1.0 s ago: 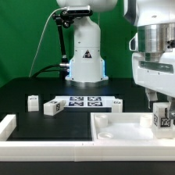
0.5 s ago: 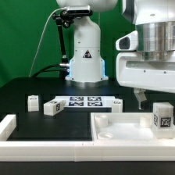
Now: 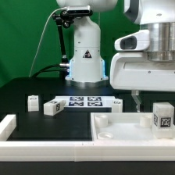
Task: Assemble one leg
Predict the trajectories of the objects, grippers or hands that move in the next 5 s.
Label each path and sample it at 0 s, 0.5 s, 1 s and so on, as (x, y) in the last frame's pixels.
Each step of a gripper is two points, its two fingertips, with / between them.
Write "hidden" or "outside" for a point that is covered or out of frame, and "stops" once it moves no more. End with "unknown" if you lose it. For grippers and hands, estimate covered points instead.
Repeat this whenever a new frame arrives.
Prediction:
gripper: (146, 112)/outside (147, 113)/outside (156, 113)/(171, 113) (155, 113)/(169, 114) (157, 112)/(166, 115) (155, 111)/(168, 117) (149, 111)/outside (148, 112)/outside (150, 113)/outside (156, 112)/(171, 114) (157, 111)/(168, 114)

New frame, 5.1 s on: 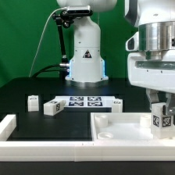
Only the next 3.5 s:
white table leg with markers: (162, 121) (163, 121) (163, 121) (164, 121) (162, 121) (159, 121) (147, 121) (145, 120)
white square tabletop: (133, 129) (133, 129) (133, 129) (133, 129) (133, 129) (131, 129) (120, 127) (119, 127)
gripper: (158, 111)/(167, 114) (158, 111)/(168, 115) (148, 112)/outside (147, 113)/outside (151, 113)/(172, 113) (153, 113)/(169, 114) (141, 112)/(155, 114) (132, 110)/(161, 116)

